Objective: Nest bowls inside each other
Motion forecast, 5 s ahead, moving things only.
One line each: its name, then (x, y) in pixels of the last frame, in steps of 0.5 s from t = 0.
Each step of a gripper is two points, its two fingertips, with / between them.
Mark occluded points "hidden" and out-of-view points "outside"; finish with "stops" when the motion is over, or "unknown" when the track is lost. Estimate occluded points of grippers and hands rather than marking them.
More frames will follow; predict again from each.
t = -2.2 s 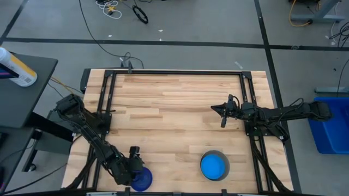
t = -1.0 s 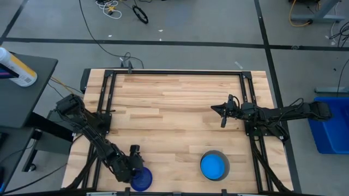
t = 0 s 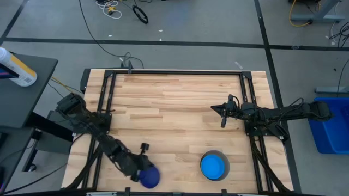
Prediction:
dark blue bowl: (149, 176) (174, 169) (198, 163) (204, 162) (206, 163) (207, 163) (208, 164) (207, 164) (206, 163) (206, 158) (206, 158)
light blue bowl: (213, 167) (213, 167) (213, 167) (210, 166) (207, 165) (207, 165) (208, 165) (207, 165) (206, 163) (206, 159) (206, 158)
gray bowl: (215, 166) (215, 166) (215, 166) (212, 165) (209, 165) (209, 165) (209, 165) (208, 165) (208, 164) (208, 160) (208, 160)
robot's left gripper: (154, 165)/(154, 165) (179, 142)/(179, 142) (202, 149)/(202, 149) (216, 155)/(216, 155) (214, 155)/(214, 155) (213, 154)/(213, 154) (214, 155)/(214, 155) (210, 154)/(210, 154) (210, 153)/(210, 154) (212, 148)/(208, 156) (213, 148)/(208, 157)

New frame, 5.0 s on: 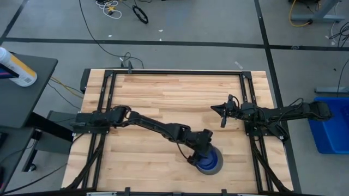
robot's left gripper: (213, 148)/(208, 157) (190, 133)/(185, 143) (151, 120)/(150, 131) (136, 127)/(133, 137) (132, 137)/(126, 146) (128, 144)/(120, 152) (133, 137)/(127, 146) (132, 138)/(126, 147) (135, 133)/(130, 143) (139, 124)/(135, 133) (139, 121)/(136, 130)

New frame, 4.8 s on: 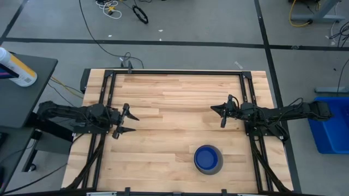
robot's right gripper: (211, 107)/(211, 107) (210, 109)/(210, 108) (213, 109)/(213, 109) (220, 114)/(220, 113) (219, 111)/(219, 110) (219, 111)/(219, 110) (219, 111)/(219, 110) (218, 112)/(218, 112) stops

